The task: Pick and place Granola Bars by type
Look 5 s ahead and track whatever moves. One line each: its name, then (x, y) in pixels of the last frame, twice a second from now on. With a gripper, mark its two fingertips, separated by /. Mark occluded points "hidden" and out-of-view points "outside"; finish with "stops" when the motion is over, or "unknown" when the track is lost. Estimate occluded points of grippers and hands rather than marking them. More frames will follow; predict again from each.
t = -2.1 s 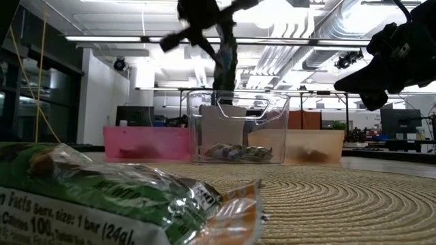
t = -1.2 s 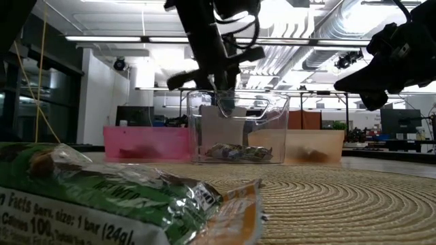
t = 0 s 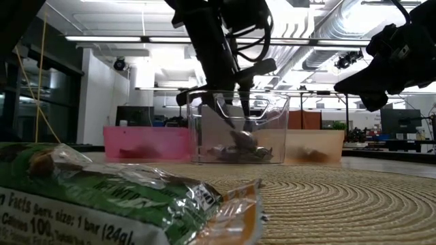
robot's left gripper: (235, 115)/(247, 112) (241, 94)/(262, 85) (236, 17)/(251, 2) outside outside outside outside outside outside (76, 23)/outside (76, 50)/outside

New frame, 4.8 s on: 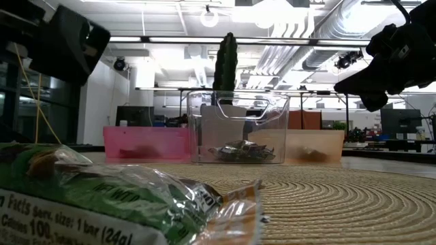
green-wrapped granola bar: (109, 203) (109, 203) (109, 203) (109, 203) (109, 203) (109, 205) (131, 182) (185, 118) (245, 7) hidden hidden
robot's left gripper: (82, 48)/outside (64, 69)/outside (67, 99)/outside (61, 98)/outside (62, 116)/outside (78, 147)/outside (44, 156)/outside (54, 143)/outside (183, 18)/(163, 4) outside outside

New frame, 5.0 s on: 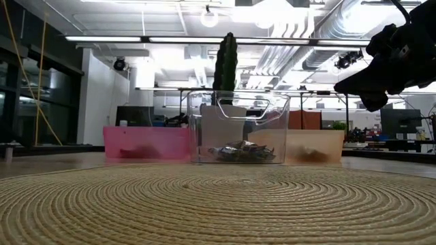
green-wrapped granola bar: hidden hidden hidden hidden (162, 96) (158, 125) (156, 133) (161, 150) stops
robot's left gripper: outside outside outside (155, 22)/(162, 23) (155, 77)/(162, 77) (151, 111)/(159, 111) (155, 117)/(165, 116) (164, 112)/(180, 110) (207, 54)/(217, 44) outside outside

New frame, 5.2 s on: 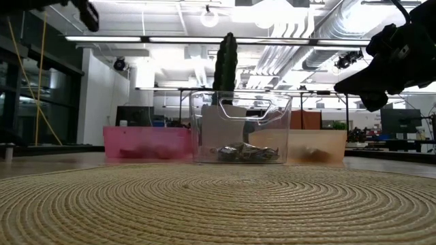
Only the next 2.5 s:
robot's left gripper: outside outside (103, 23)/(103, 23) (105, 44)/(105, 44) (107, 49)/(107, 49) (107, 49)/(107, 49)

